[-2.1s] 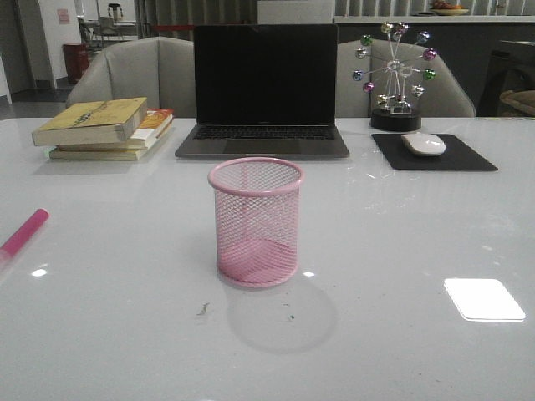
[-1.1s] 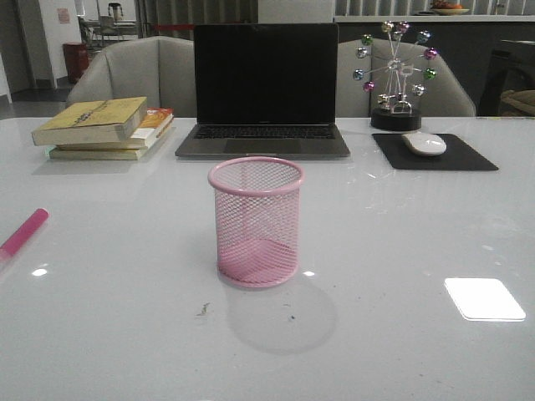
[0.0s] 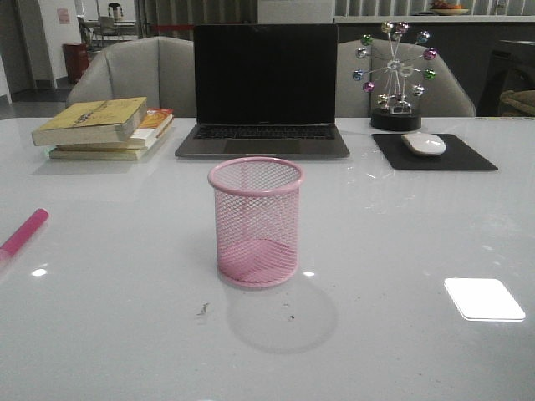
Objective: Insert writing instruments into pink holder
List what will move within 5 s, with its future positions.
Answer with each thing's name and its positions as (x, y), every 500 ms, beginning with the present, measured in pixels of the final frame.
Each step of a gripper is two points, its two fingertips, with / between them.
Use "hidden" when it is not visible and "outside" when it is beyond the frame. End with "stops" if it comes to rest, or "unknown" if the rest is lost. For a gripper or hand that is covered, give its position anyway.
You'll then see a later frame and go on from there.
green marker: hidden hidden hidden hidden hidden hidden (357, 51) (267, 113) (255, 187) (253, 201) (253, 201)
robot's left gripper: outside outside outside outside outside outside outside outside outside outside outside/(30, 204)
robot's right gripper: outside outside outside outside outside (524, 153)/outside outside (231, 91)/(258, 87) (246, 48)/(293, 44) (426, 58)/(473, 51) (460, 49)/(505, 42)

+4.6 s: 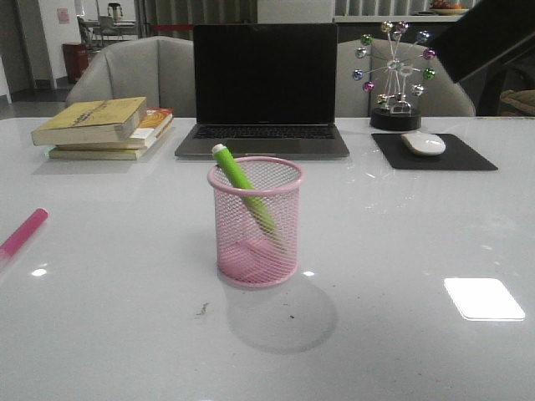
pink marker: (17, 241) (17, 241) (15, 241) (20, 216) (99, 99) (247, 72) (270, 190) (272, 202) stops
robot's left gripper: outside outside/(42, 214) (25, 229)/(59, 231) (24, 229)/(41, 231) (121, 10)/(139, 9) outside (277, 95)/(315, 98) (217, 46)/(260, 53) outside outside outside
robot's right gripper: (451, 52)/(496, 45) (460, 49)/(505, 42) (460, 49)/(505, 42) (459, 46)/(504, 40) (454, 37)/(499, 32) (453, 36)/(499, 31) (453, 36)/(499, 31) outside outside outside outside

